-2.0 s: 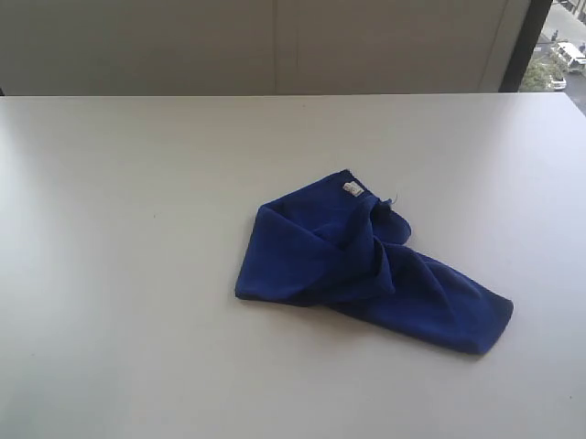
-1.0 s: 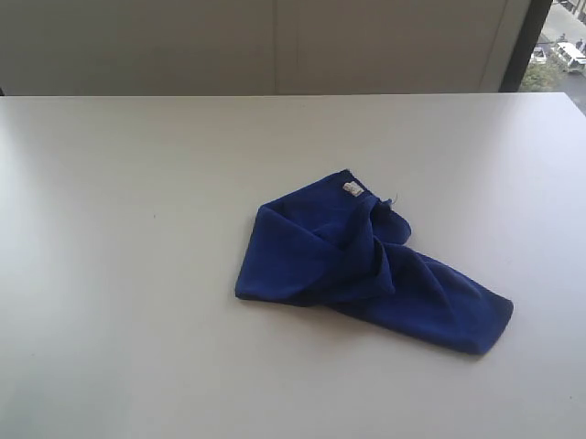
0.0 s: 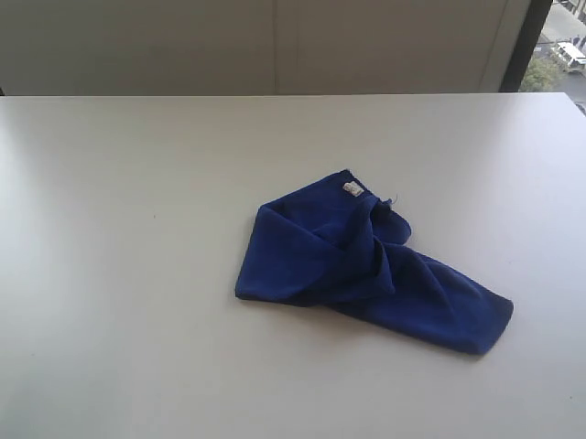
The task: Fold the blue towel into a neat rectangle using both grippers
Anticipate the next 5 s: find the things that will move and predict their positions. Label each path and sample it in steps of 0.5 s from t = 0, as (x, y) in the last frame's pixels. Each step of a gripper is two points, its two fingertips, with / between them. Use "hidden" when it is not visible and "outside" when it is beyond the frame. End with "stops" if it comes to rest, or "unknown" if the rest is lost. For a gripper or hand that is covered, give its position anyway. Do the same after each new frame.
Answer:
robot's right gripper: outside outside (568, 109)/(568, 109) (495, 113)/(495, 113) (481, 132)/(481, 132) (480, 134)/(480, 134) (480, 134)/(480, 134) (477, 146)/(477, 146) (475, 151)/(475, 151) (424, 191)/(424, 191) (354, 203)/(387, 209)

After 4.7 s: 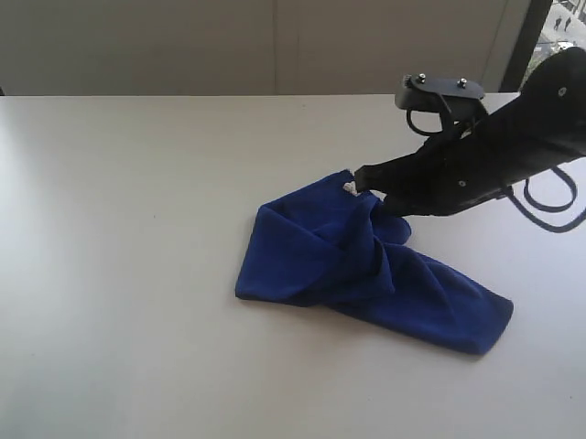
blue towel: (363, 265) (363, 265) (364, 263) (381, 248) (378, 220) (370, 189) (362, 157) (340, 184) (341, 232) (346, 259) (349, 280)
robot's right gripper: (389, 208)/(391, 208) (353, 209)/(386, 216) (370, 207)/(371, 207) (376, 133)/(377, 133) (358, 67)/(359, 67) outside outside outside (334, 29)/(334, 29) (301, 181)/(302, 181) (254, 256)/(276, 248)

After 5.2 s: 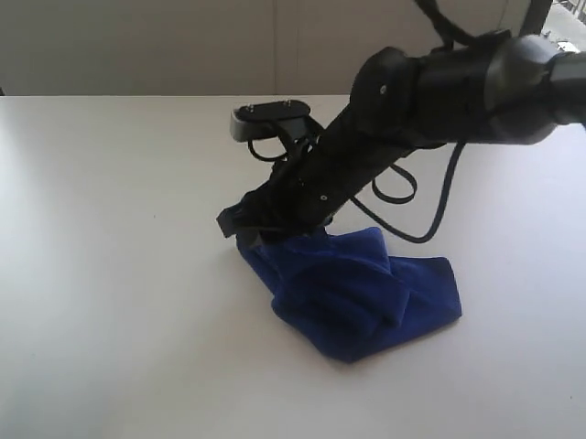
blue towel: (350, 288) (350, 287) (350, 287) (350, 287) (350, 288) (349, 288) (347, 286) (347, 286) (346, 285) (338, 237) (356, 176)
robot's right gripper: (239, 242)/(272, 231) (240, 211)/(276, 197) (252, 264)/(286, 245) (242, 201)/(278, 187) (219, 223)/(263, 205) (252, 249)/(292, 229) (288, 199)/(332, 180) (248, 202)/(292, 193) (266, 218)/(276, 216) (286, 112)/(287, 111) outside

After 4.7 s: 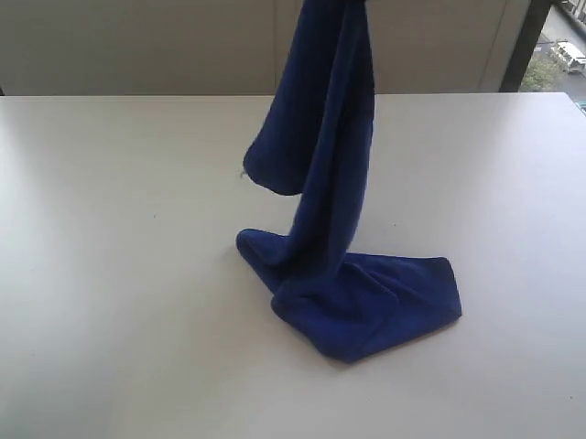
blue towel: (333, 206) (372, 155) (289, 136) (364, 165) (302, 210) (292, 265) (290, 266) (288, 267) (287, 267) (288, 266) (292, 266)
robot's right gripper: outside outside outside outside (195, 28)/(197, 27) (147, 198)/(149, 197) (109, 229)/(160, 202) (204, 119)/(257, 95) (363, 179)/(416, 163) (370, 246)/(410, 250) (374, 180)/(376, 180)

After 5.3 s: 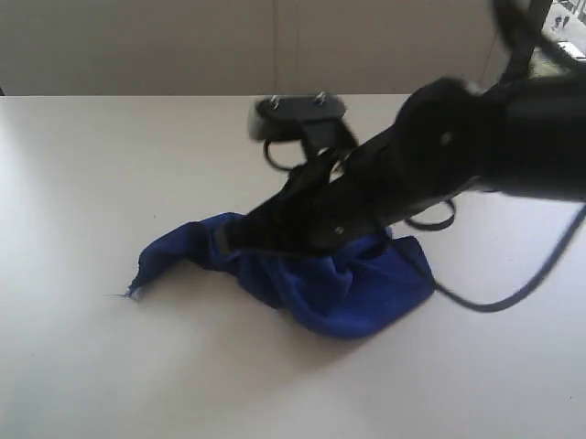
blue towel: (299, 270) (299, 282) (302, 279) (326, 255) (370, 184) (321, 193) (285, 285) (281, 285) (279, 285) (299, 278) (331, 269)
robot's right gripper: (260, 247)/(262, 247) (283, 199)/(327, 187) (327, 261)/(353, 250) (361, 123)/(362, 122) outside (290, 87)/(290, 86) (216, 234)/(246, 199) (386, 150)/(429, 132) (373, 227)/(413, 217) (387, 228)/(388, 228) (496, 123)/(497, 123)

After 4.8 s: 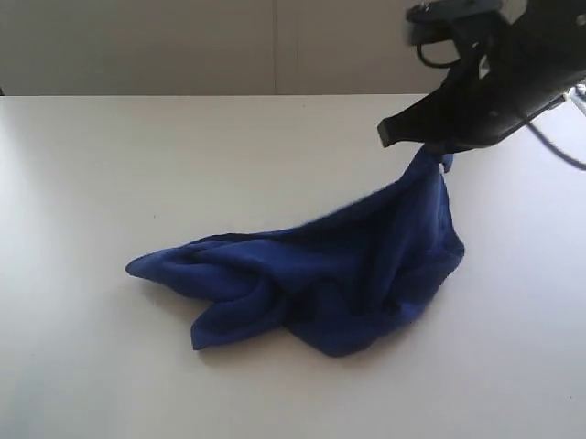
blue towel: (329, 268) (333, 270) (328, 277) (327, 278) (327, 278) (329, 273) (331, 267) (336, 258) (355, 226) (374, 199) (388, 210)
robot's right gripper: (432, 146)/(433, 146) (445, 145)/(446, 145) (396, 183)/(411, 179) (384, 149)/(415, 123) (427, 216)/(449, 186) (389, 195)/(414, 171) (401, 176)/(428, 155) (414, 167)/(415, 166) (472, 71)/(473, 70) outside (531, 15)/(532, 14)

